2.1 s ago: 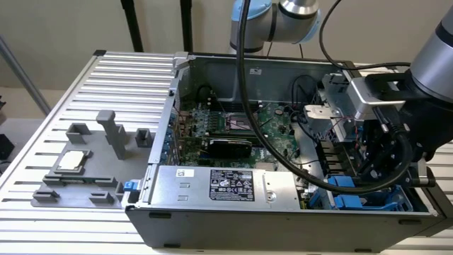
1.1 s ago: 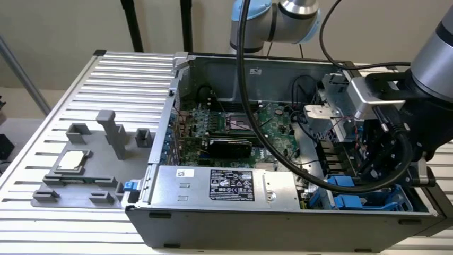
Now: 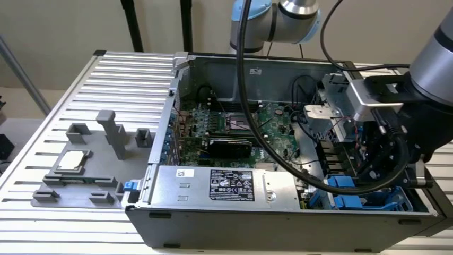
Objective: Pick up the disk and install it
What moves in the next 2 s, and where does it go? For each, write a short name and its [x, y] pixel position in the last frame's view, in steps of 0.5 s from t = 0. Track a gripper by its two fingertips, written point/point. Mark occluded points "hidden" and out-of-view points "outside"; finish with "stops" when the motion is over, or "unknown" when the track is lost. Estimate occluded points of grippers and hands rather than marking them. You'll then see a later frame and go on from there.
gripper: [383, 179]/[383, 179] [383, 179]/[383, 179] [382, 180]/[382, 180] [376, 154]/[398, 202] [380, 150]/[404, 198]

